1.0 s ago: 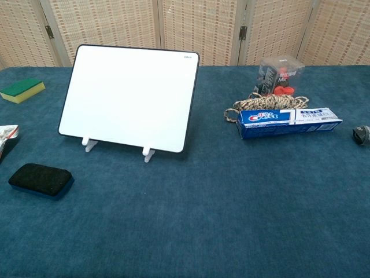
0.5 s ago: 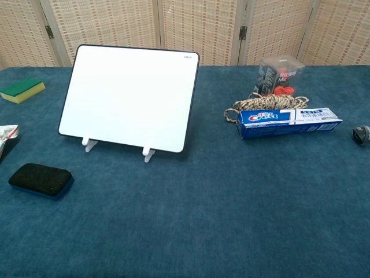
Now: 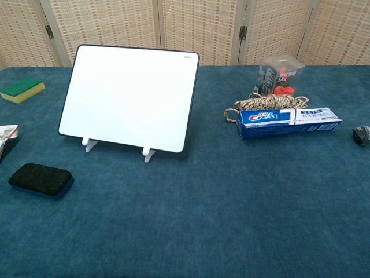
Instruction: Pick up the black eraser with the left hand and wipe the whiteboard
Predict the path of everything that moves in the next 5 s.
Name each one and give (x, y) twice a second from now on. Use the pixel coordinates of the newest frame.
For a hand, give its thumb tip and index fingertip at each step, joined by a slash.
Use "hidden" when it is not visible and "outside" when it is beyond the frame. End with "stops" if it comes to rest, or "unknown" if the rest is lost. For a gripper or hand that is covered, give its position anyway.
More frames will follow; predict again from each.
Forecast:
black and blue eraser: (42, 181) (42, 181) (42, 181) (41, 181) (38, 175) (34, 140) (58, 104) (102, 86) (123, 92) (129, 98) (129, 98)
left robot hand: outside (9, 199)/(45, 151) (24, 203)/(57, 161) (30, 198)/(57, 164) (33, 185)/(49, 161) (30, 151)/(40, 125) (58, 117)/(61, 89) (104, 100)/(107, 72) (123, 103)/(127, 79) (129, 109)/(136, 84) (113, 127)/(128, 74)

